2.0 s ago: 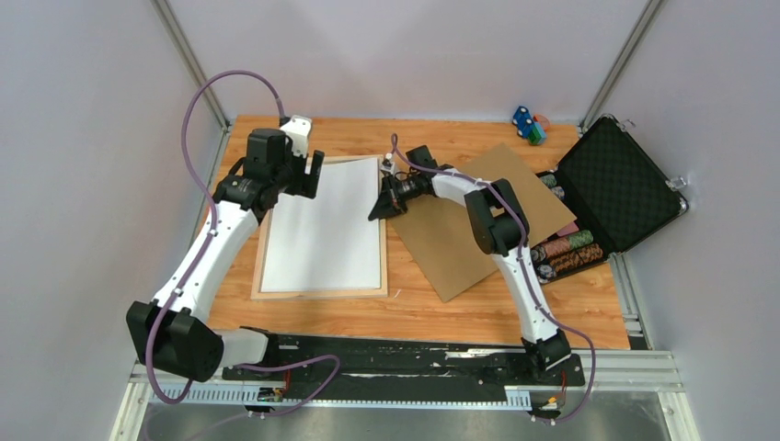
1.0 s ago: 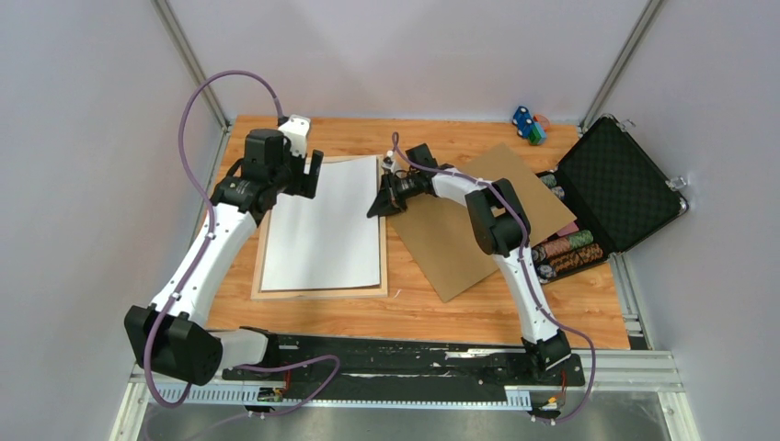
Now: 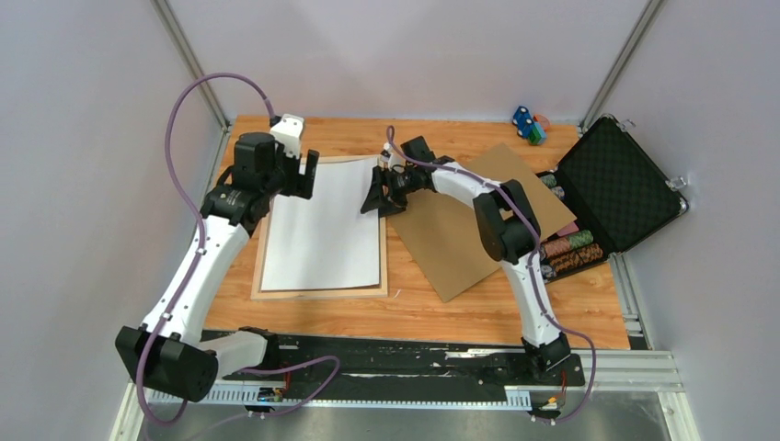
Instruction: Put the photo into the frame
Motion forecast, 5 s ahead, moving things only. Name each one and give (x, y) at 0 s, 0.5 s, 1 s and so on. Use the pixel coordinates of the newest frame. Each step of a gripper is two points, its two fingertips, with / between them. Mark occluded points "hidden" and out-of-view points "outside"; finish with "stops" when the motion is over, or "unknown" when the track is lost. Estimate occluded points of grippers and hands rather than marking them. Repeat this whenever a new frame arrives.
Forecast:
brown backing board: (477, 218) (477, 218) (477, 218) (477, 218) (477, 218) (477, 218) (477, 218) (477, 222) (478, 222) (474, 216) (446, 202)
robot's left gripper: (279, 168)/(312, 177) (276, 168)/(312, 178) (291, 168)/(325, 180) (370, 167)/(392, 183) (423, 180)/(439, 193) (433, 184)/(447, 194) (443, 191)/(453, 197) (444, 196)/(449, 199) (443, 199)/(444, 199) (442, 184)/(442, 184) (407, 169)/(407, 169)
robot's right gripper: (364, 211)/(376, 215) (374, 206)/(391, 205) (436, 223)/(456, 216) (481, 241)/(500, 238) (497, 253)/(514, 247) (501, 281)/(513, 272) (503, 286)/(515, 276) (505, 279)/(517, 271) (509, 276)/(522, 270) (508, 268)/(524, 262) (511, 237)/(528, 230)

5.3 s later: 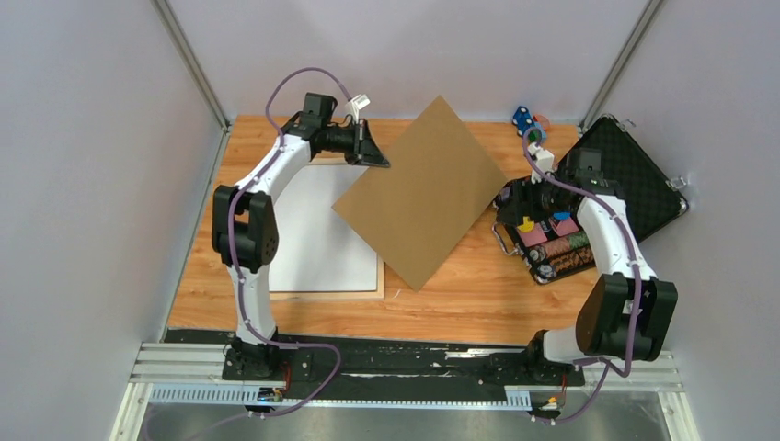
brown backing board: (424, 194) (406, 185) (398, 186) (407, 186) (407, 182) (415, 187) (424, 193) (441, 205) (455, 213) (461, 216) (474, 210)
robot's left gripper: (390, 164)/(390, 164) (376, 155)/(376, 155) (380, 153)/(380, 153) (394, 153)/(394, 153) (398, 154)/(398, 154) (407, 158)/(413, 159) (422, 164)/(442, 171) (443, 183)/(468, 196) (433, 171)/(463, 189) (385, 153)/(416, 167) (358, 170)/(387, 178)
robot's right gripper: (497, 219)/(515, 214) (463, 186)/(478, 185) (432, 163)/(445, 172) (420, 149)/(429, 165) (428, 148)/(434, 166) (437, 150)/(442, 169) (446, 150)/(451, 168) (457, 153)/(465, 169) (462, 178)/(477, 192) (484, 195)/(487, 197) (512, 191)/(512, 191)

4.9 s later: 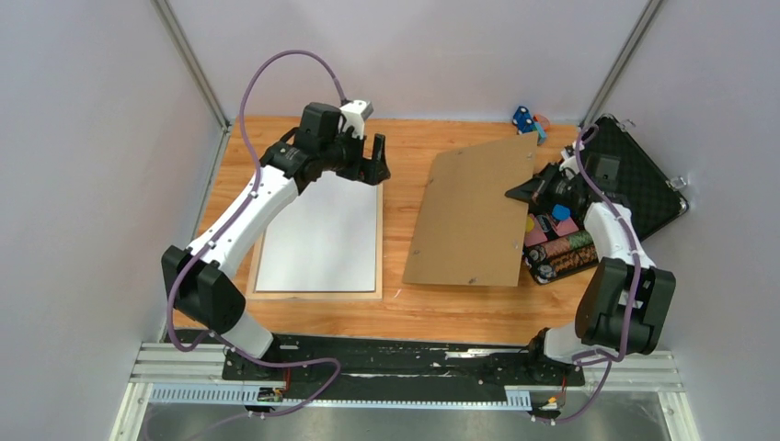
white photo sheet: (318, 227) (318, 227) (318, 227) (318, 227) (318, 227) (331, 227) (350, 227) (387, 229) stops
light wooden picture frame: (318, 228) (318, 228) (318, 228) (318, 228) (318, 228) (331, 228) (349, 228) (386, 230) stops
brown backing board: (474, 212) (474, 203) (441, 201) (384, 208) (377, 206) (385, 200) (394, 195) (406, 194) (409, 207) (395, 220) (388, 221)
robot's left gripper: (361, 166)/(390, 175) (353, 167)/(378, 173) (321, 157)/(346, 161) (256, 172)/(284, 168) (251, 224)/(274, 212) (260, 227)/(280, 214) (290, 229)/(307, 217) (323, 231)/(341, 221) (308, 214)/(330, 208) (296, 206)/(320, 203) (293, 204)/(318, 202)
robot's right gripper: (507, 192)/(507, 193) (512, 184)/(512, 185) (480, 175)/(480, 175) (411, 179)/(411, 179) (406, 176)/(406, 177) (410, 175)/(410, 175) (428, 168)/(428, 169) (442, 171)/(442, 171) (443, 182)/(443, 183) (426, 193)/(426, 193) (420, 193)/(420, 194)

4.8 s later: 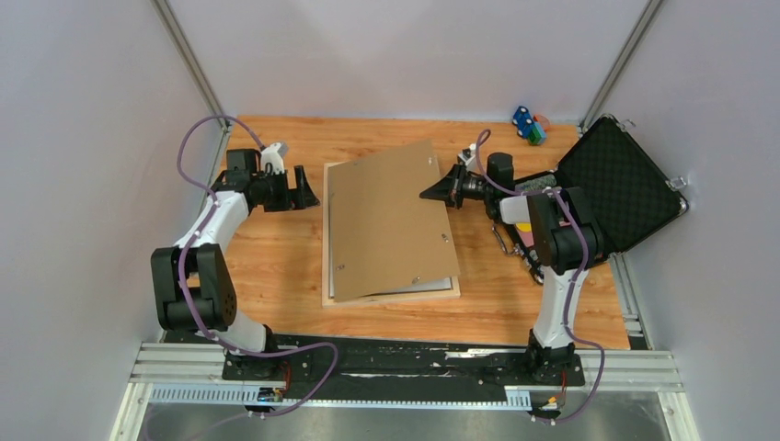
robot's right gripper: (421, 193)/(421, 194) (418, 193)/(418, 193) (417, 192)/(417, 193) (418, 195)/(418, 196) (418, 196)/(418, 197) (417, 198)/(417, 198) (417, 198)/(417, 199) (415, 200)/(416, 201) (413, 202)/(419, 211) (412, 201)/(424, 210) (413, 204)/(430, 211)

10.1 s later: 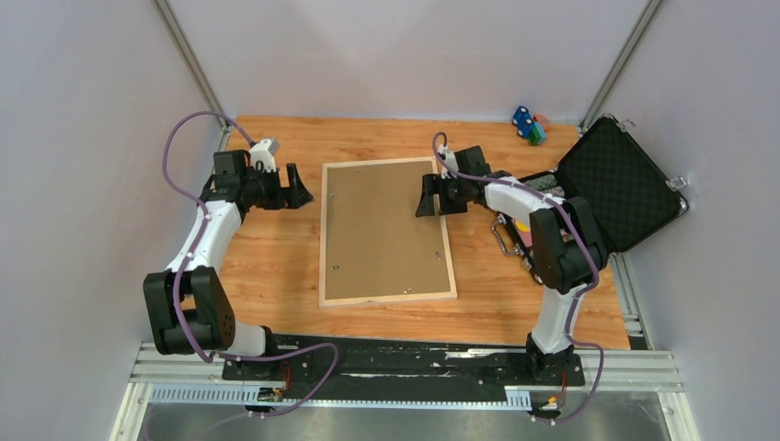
light wooden picture frame: (384, 230) (384, 230) (384, 230) (385, 231) (388, 236) (392, 241) (397, 249) stops
brown backing board: (384, 230) (384, 230) (384, 230) (385, 231) (388, 236) (392, 241) (397, 249) stops
robot's left gripper: (286, 198)/(312, 198) (286, 198)/(312, 198) (285, 200)/(311, 199) (285, 200)/(311, 199) (284, 200)/(311, 199) (288, 206)/(314, 205) (311, 206)/(338, 210) (323, 213)/(347, 221) (325, 211)/(344, 217) (330, 211)/(342, 215) (322, 204)/(349, 214)
robot's right gripper: (416, 215)/(437, 213) (416, 218)/(436, 216) (422, 207)/(444, 202) (432, 208)/(445, 205) (438, 208)/(442, 207) (444, 216)/(448, 215) (453, 231)/(457, 230) stops

